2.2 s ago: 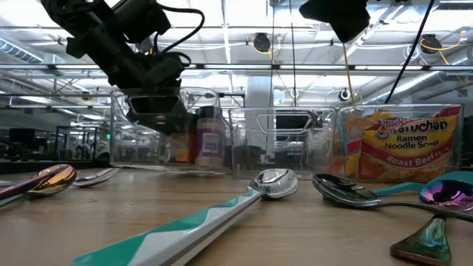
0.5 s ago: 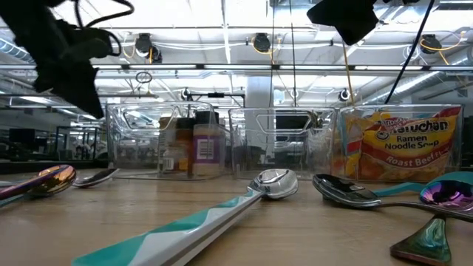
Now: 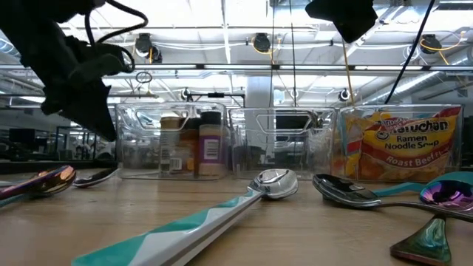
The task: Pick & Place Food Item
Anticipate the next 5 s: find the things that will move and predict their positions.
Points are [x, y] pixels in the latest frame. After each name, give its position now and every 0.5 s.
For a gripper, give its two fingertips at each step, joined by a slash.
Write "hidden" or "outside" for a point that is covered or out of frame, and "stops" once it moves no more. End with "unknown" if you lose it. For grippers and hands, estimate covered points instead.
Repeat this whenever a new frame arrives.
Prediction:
clear bin with spice jars: [173, 140] [195, 141] stops
clear plastic utensil bin: [282, 143] [302, 143] stops
clear bin with ramen packets: [399, 143] [420, 143] stops
teal plastic spoon: [423, 186] [423, 186] [423, 186] [408, 184] [393, 183] [391, 182] [388, 185] [387, 192] [387, 192] [384, 187] [380, 183]
robot's left gripper: [117, 139]/[117, 139] [138, 134]/[139, 134] [129, 82]/[130, 80] [111, 95]/[111, 93] [114, 100]/[115, 98] stops
robot's right gripper: outside/[310, 25] outside/[310, 25] outside outside/[454, 154] [458, 184]/[457, 193] [453, 183]/[452, 190] [445, 176]/[445, 176] [424, 116]/[423, 117] outside [460, 172]/[453, 191] [458, 169]/[448, 189]

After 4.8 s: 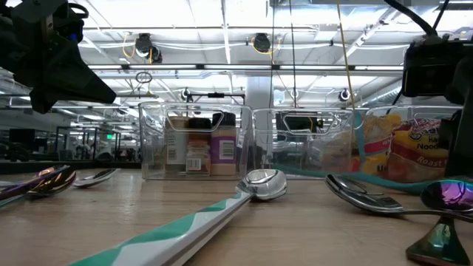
teal plastic spoon: [380, 180] [381, 187] [381, 187] [381, 187] [359, 133] [337, 80] [314, 27] [313, 82] [312, 137] [310, 156] [307, 166]
robot's left gripper: [116, 98]/[116, 95] [116, 98]/[116, 95] [116, 98]/[116, 95] [116, 98]/[117, 95] [116, 98]/[117, 95] [116, 98]/[116, 96] [117, 98]/[118, 96] [122, 100]/[123, 98] [122, 100]/[123, 98] [122, 100]/[123, 98] [120, 14]/outside
robot's right gripper: [458, 170]/[450, 190] [450, 128]/[428, 155] [409, 103]/[383, 119] [370, 194]/[360, 192] [368, 210]/[365, 209] [369, 159]/[368, 160] [296, 33]/[296, 35] [279, 122]/[280, 123] [280, 125]/[286, 127] [274, 98]/[279, 107] outside

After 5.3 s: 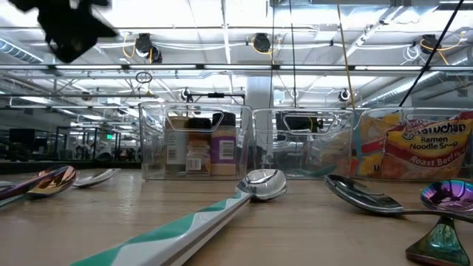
silver spoon with teal and white handle: [53, 182] [53, 182] [55, 181] [56, 176] [47, 152] [34, 165] [22, 178] [17, 179] [13, 178] [38, 161] [124, 96]
robot's left gripper: [119, 29]/outside [106, 142]/[109, 136] [102, 183]/[105, 181] [99, 185]/[102, 186] [69, 189]/[72, 194] [48, 175]/[53, 181] [51, 167]/[58, 168] [23, 177]/[41, 173] [10, 198]/[21, 198] [43, 168]/[44, 168] [140, 6]/[140, 5]

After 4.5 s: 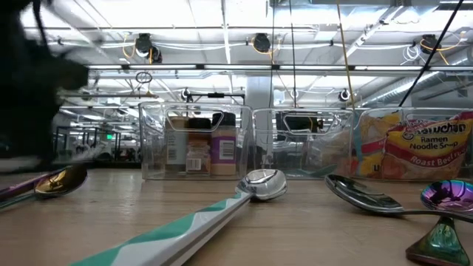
silver spoon with teal and white handle: [38, 161] [124, 96] [209, 31] [221, 53] [250, 83] [255, 83] [260, 83] [273, 59] [280, 99] [282, 143] [279, 168]
robot's left gripper: [43, 168]/[44, 168] [140, 6]/[140, 5] [226, 7]/[227, 7] [229, 46]/[230, 46] [260, 71]/[261, 71] [261, 56]/[262, 57] [268, 64]/[270, 64] [257, 34]/[273, 31] [203, 48]/[211, 39] [170, 60]/[175, 45] [171, 59]/[177, 43]
robot's right gripper: outside outside outside [302, 40]/[301, 43] [270, 39]/[275, 53] [275, 45]/[280, 53] [278, 50]/[278, 50] [294, 13]/[294, 13] [290, 85]/[290, 85] [278, 106]/[278, 106] [274, 101]/[275, 100]

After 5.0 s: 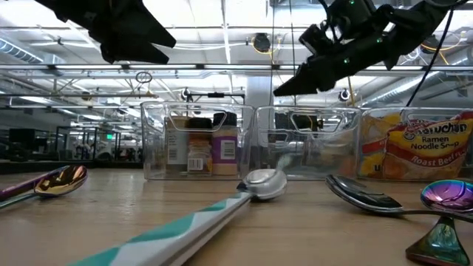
iridescent purple-green spoon: [22, 186] [22, 186] [22, 186] [22, 186] [22, 186] [24, 188] [27, 188] [32, 187] [38, 184] [44, 183] [37, 183]
iridescent gold spoon: [36, 191] [36, 191] [36, 191] [36, 191] [36, 191] [37, 191] [39, 191] [48, 190] [62, 190] [74, 189] [74, 189]
robot's left gripper: [171, 59]/[177, 43] [172, 58]/[178, 40] [171, 60]/[178, 38] [97, 121]/[100, 92] outside outside [0, 223]/outside [26, 211]/[23, 213] [50, 201]/[49, 201] [74, 183]/[70, 188] [97, 148]/[83, 147]
robot's right gripper: [274, 101]/[275, 100] [324, 12]/[308, 37] outside/[407, 1] outside/[383, 11] stops

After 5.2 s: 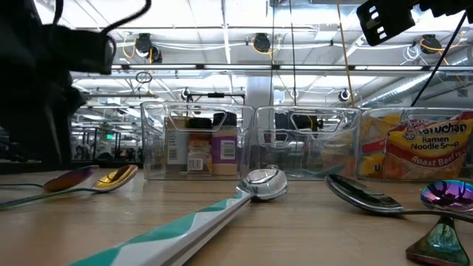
iridescent purple-green spoon: [37, 183] [37, 183] [37, 183] [43, 183] [73, 130] [149, 43] [217, 27] [254, 35] [258, 35] [273, 31] [279, 30]
robot's left gripper: [70, 163]/[57, 164] [52, 169]/[35, 171] [36, 189]/[13, 195] [31, 199]/[28, 199] [62, 144]/[62, 144] [164, 18]/[164, 18] [224, 18]/[224, 17] [268, 29]/[268, 29] [265, 22]/[265, 22] [289, 9]/[289, 9] [290, 10]/[290, 10]
robot's right gripper: outside/[382, 8] outside/[382, 8] outside/[382, 8] outside/[382, 8] outside/[382, 8] outside outside outside outside/[310, 5] outside/[310, 11] outside

